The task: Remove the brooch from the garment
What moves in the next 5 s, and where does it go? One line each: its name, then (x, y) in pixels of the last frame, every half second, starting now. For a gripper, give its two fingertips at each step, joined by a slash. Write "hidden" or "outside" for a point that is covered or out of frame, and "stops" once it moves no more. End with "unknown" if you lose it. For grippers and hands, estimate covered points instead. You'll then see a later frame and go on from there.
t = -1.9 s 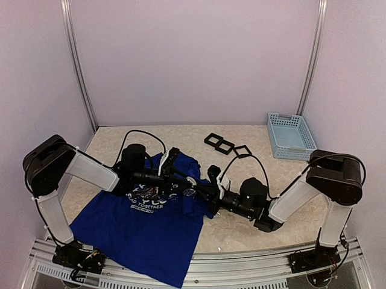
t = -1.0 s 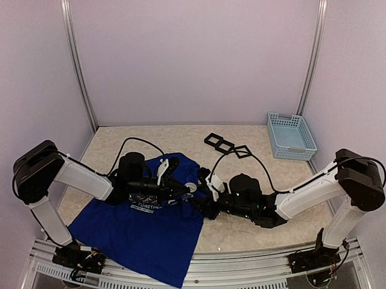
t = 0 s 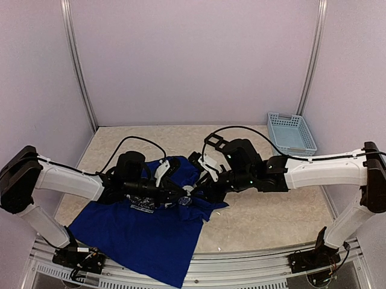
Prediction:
round white brooch: (188, 190) (189, 192) (190, 194) (195, 196) (206, 191) (209, 189) (210, 189) (204, 196) (203, 195) (203, 197) (203, 199)
round dark patterned brooch: (185, 200) (186, 202) (187, 204) (191, 206) (202, 203) (206, 201) (207, 201) (203, 208) (203, 208) (202, 210) (202, 212)
robot's left gripper: (185, 193)/(186, 193) (187, 194)/(187, 195) (188, 196)/(189, 197) (187, 194)/(190, 202) (187, 167)/(201, 179) (183, 186)/(193, 205) (189, 182)/(196, 203) (193, 188)/(196, 209) (201, 191)/(202, 207) (200, 200)/(200, 205) (198, 201)/(197, 207)
robot's right gripper: (191, 194)/(197, 185) (193, 195)/(196, 190) (192, 195)/(193, 192) (194, 197)/(194, 196) (208, 184)/(208, 184) (214, 186)/(214, 185) (212, 190)/(212, 190) (207, 198)/(207, 197) stops

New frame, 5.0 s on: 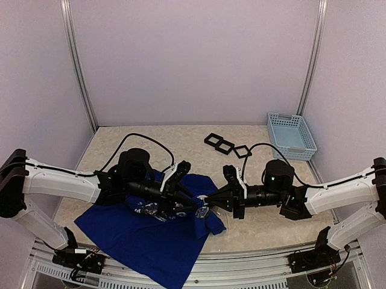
round white brooch: (203, 199) (202, 201) (202, 202) (208, 196) (208, 194) (205, 197) (202, 199) (198, 201) stops
round dark patterned brooch: (202, 212) (201, 214) (202, 215) (210, 210) (214, 207) (212, 210) (209, 213) (206, 215) stops
robot's left gripper: (198, 201)/(197, 207) (197, 204)/(197, 205) (196, 206)/(196, 207) (197, 200)/(197, 210) (200, 207)/(200, 208) (206, 209)/(206, 210) (192, 194)/(194, 214) (194, 198)/(196, 211) (195, 206)/(196, 209) stops
robot's right gripper: (206, 199)/(206, 198) (205, 201)/(205, 200) (202, 202)/(202, 202) (210, 195)/(210, 195) (212, 195)/(212, 194) (214, 195)/(214, 194) (206, 198)/(206, 197) (199, 202)/(199, 201) (198, 203)/(198, 202) (196, 205)/(197, 201) (197, 209)/(198, 199)

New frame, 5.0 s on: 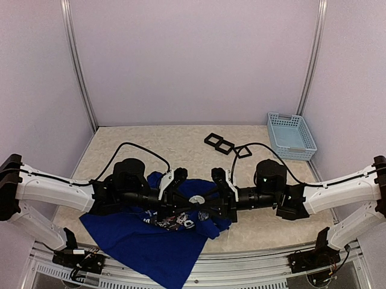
robot's left gripper: (196, 206)/(196, 206) (196, 206)/(196, 207) (194, 205)/(194, 205) (194, 205)/(194, 206) (193, 205)/(193, 206) (191, 204)/(191, 205) (190, 211)/(190, 212) (196, 207)/(196, 208) (196, 206)/(197, 207) (197, 207)/(197, 207) (196, 200)/(198, 213)
robot's right gripper: (197, 208)/(197, 199) (196, 204)/(197, 200) (194, 204)/(195, 200) (194, 203)/(195, 202) (194, 201)/(194, 199) (192, 199)/(192, 198) (190, 206)/(190, 205) (199, 204)/(201, 187) (201, 204)/(204, 190) (199, 201)/(201, 194) (199, 200)/(199, 199)

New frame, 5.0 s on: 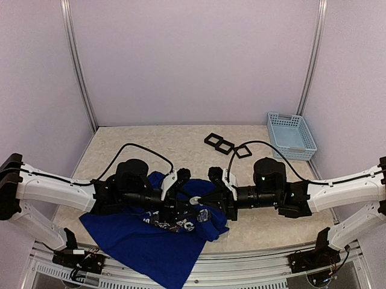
round white brooch: (195, 200) (197, 198) (199, 195) (202, 192) (209, 187) (211, 183) (208, 190) (204, 198) (200, 205) stops
round dark patterned brooch: (203, 216) (203, 213) (204, 210) (202, 205) (193, 191) (183, 183) (180, 186) stops
robot's left gripper: (196, 200)/(198, 213) (196, 199)/(199, 211) (197, 204)/(197, 204) (190, 199)/(191, 199) (182, 185)/(182, 186) (162, 171)/(178, 180) (151, 161)/(169, 174) (178, 182)/(184, 208) (187, 195)/(189, 212) (190, 200)/(192, 207) (193, 205)/(193, 206)
robot's right gripper: (199, 200)/(199, 199) (203, 195)/(203, 194) (203, 194)/(203, 194) (204, 193)/(204, 192) (212, 186)/(212, 185) (215, 182)/(215, 181) (211, 189)/(211, 188) (206, 200)/(206, 199) (203, 203)/(203, 202) (200, 205)/(200, 205) (200, 204)/(200, 203)

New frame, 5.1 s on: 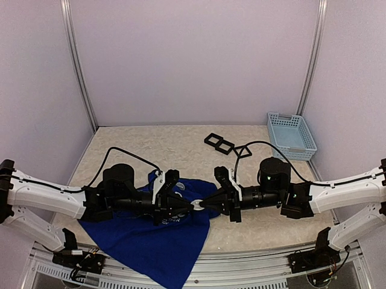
round white brooch: (197, 205) (196, 199) (195, 198) (195, 200) (196, 201) (196, 202) (196, 202) (195, 202) (198, 197) stops
robot's left gripper: (193, 205)/(193, 206) (191, 202)/(191, 202) (189, 199)/(189, 199) (190, 202)/(190, 202) (191, 203)/(191, 204) (191, 204)/(191, 204) (191, 205)/(191, 205) (191, 204)/(191, 204) (193, 199)/(194, 199) (194, 195)/(195, 196) (193, 198)/(193, 198)
robot's right gripper: (200, 204)/(200, 203) (199, 209)/(200, 197) (196, 210)/(198, 197) (196, 207)/(197, 200) (195, 206)/(196, 200) (195, 205)/(196, 201) (195, 206)/(195, 204) (194, 204)/(195, 203) (198, 199)/(198, 197) (200, 195)/(200, 192) (199, 204)/(202, 190)

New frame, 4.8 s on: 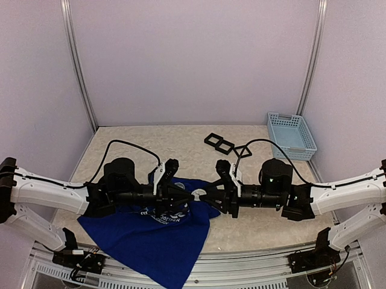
round white brooch: (199, 194) (198, 197) (198, 199) (198, 200) (202, 190) (211, 172) hidden hidden hidden hidden hidden
robot's left gripper: (193, 197)/(193, 197) (193, 199)/(193, 199) (193, 201)/(193, 201) (193, 201)/(193, 202) (189, 189)/(194, 208) (145, 158)/(162, 172) (138, 157)/(157, 166) (138, 157)/(157, 166) (140, 159)/(158, 168) stops
robot's right gripper: (200, 198)/(202, 189) (200, 202)/(202, 192) (202, 197)/(202, 194) (200, 197)/(201, 196) (202, 194)/(202, 193) (221, 149)/(222, 149) (235, 136)/(235, 135) (237, 140)/(238, 140) (242, 143)/(243, 142) (242, 142)/(243, 142) (243, 146)/(244, 145)

